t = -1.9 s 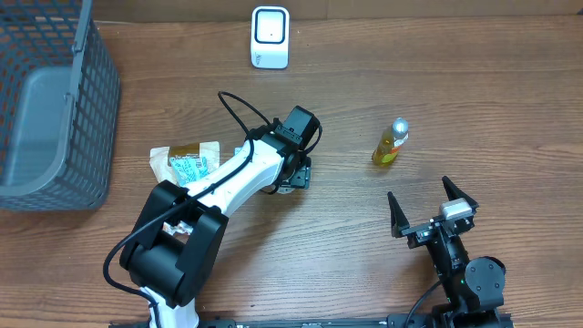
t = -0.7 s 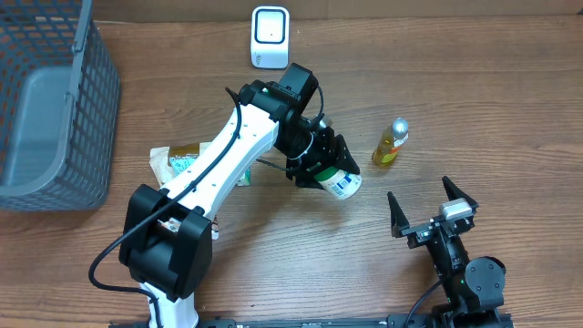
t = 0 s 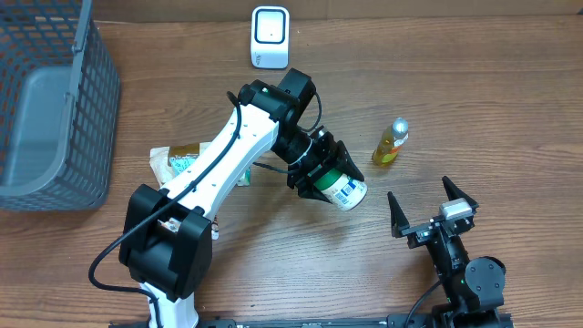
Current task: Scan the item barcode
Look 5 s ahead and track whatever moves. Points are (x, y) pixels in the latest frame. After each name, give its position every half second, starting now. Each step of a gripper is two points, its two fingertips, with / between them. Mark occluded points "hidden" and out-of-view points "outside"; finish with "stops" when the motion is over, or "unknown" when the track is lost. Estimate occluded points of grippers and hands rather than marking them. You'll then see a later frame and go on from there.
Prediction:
white jar with green lid: (343, 190) (343, 190) (343, 190) (343, 190) (343, 190) (343, 190) (329, 181) (307, 168) (290, 126) (258, 56) hidden
robot's left gripper: (337, 199)/(360, 182) (337, 200)/(360, 182) (337, 200)/(360, 182) (337, 200)/(360, 181) (337, 200)/(360, 181) (337, 200)/(360, 181) (338, 201)/(361, 181) (291, 184)/(316, 172) (274, 121)/(301, 113) (235, 54)/(265, 45) (253, 21)/(280, 17)

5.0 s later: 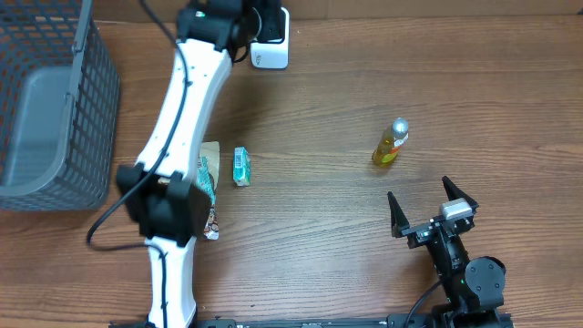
white jar with green lid: hidden hidden hidden hidden hidden hidden (328, 134) (332, 157) (333, 161) (333, 165) (332, 167)
robot's left gripper: (253, 21)/(280, 17) (265, 6)/(289, 4) outside outside (262, 8)/(286, 12) (299, 93)/(326, 101) (316, 131)/(344, 135) (319, 155)/(346, 158) (318, 165)/(345, 166) stops

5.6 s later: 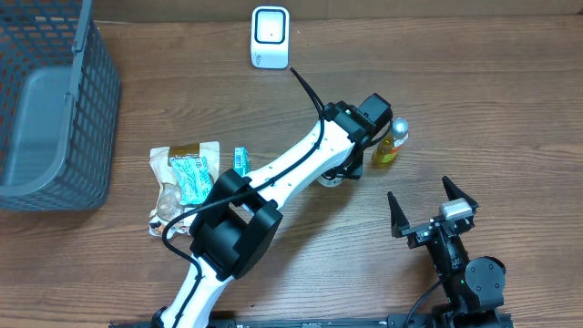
white jar with green lid: (331, 170) (331, 174) (331, 174) (331, 174) (340, 178) (348, 181) (354, 183) (359, 185) stops
robot's left gripper: (318, 169)/(344, 171) (313, 169)/(348, 172) (309, 142)/(342, 143) (286, 163)/(289, 163) (310, 180)/(313, 180) (336, 191)/(337, 191) (318, 167)/(318, 167) (260, 144)/(263, 144) (223, 146)/(227, 146) (221, 157)/(225, 157) (219, 156)/(223, 156)

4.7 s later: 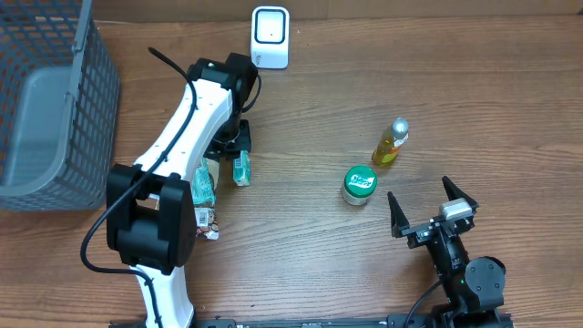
small teal tissue pack: (241, 167) (241, 167) (244, 167) (254, 166) (261, 167) stops
robot's left gripper: (217, 159)/(224, 159) (220, 166)/(222, 166) (227, 166)/(227, 166) (248, 165)/(248, 165) (248, 166)/(256, 165) (250, 166)/(255, 165) (250, 164)/(255, 163) (249, 164)/(255, 164) (246, 167)/(257, 166) (247, 172)/(258, 171) (253, 172)/(258, 171)

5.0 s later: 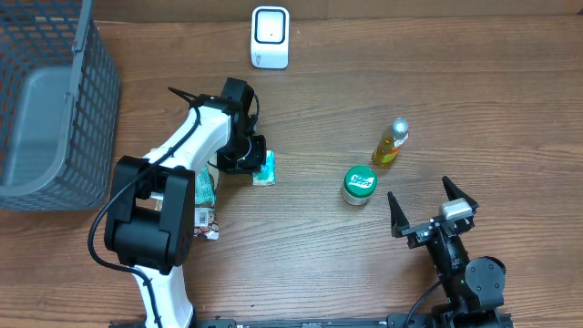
small teal tissue pack: (263, 168) (264, 168) (261, 169) (261, 169) (261, 169) (261, 169) (263, 162) (266, 142) (265, 131) (264, 137) (264, 146)
robot's left gripper: (253, 172)/(258, 171) (244, 175)/(261, 171) (241, 176)/(256, 171) (245, 173)/(259, 168) (245, 172)/(258, 168) (246, 173)/(258, 169) (254, 172)/(255, 172) (257, 138)/(257, 138) (261, 136)/(261, 136) (257, 142)/(257, 141) (257, 149)/(257, 149)

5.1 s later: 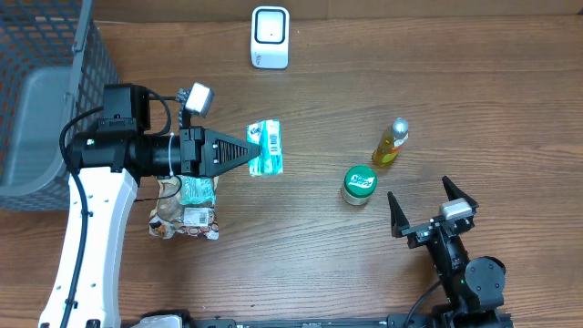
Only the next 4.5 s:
small teal tissue pack: (264, 148) (259, 149) (254, 151) (248, 155) (249, 123) hidden hidden hidden (267, 16) hidden
robot's left gripper: (257, 149)/(257, 149) (256, 150)/(257, 150) (247, 153)/(247, 152) (236, 157)/(236, 157) (239, 134)/(239, 134) (240, 40)/(240, 40) (266, 8)/(266, 8) (267, 22)/(268, 22) (264, 18)/(264, 18) (265, 44)/(265, 44)

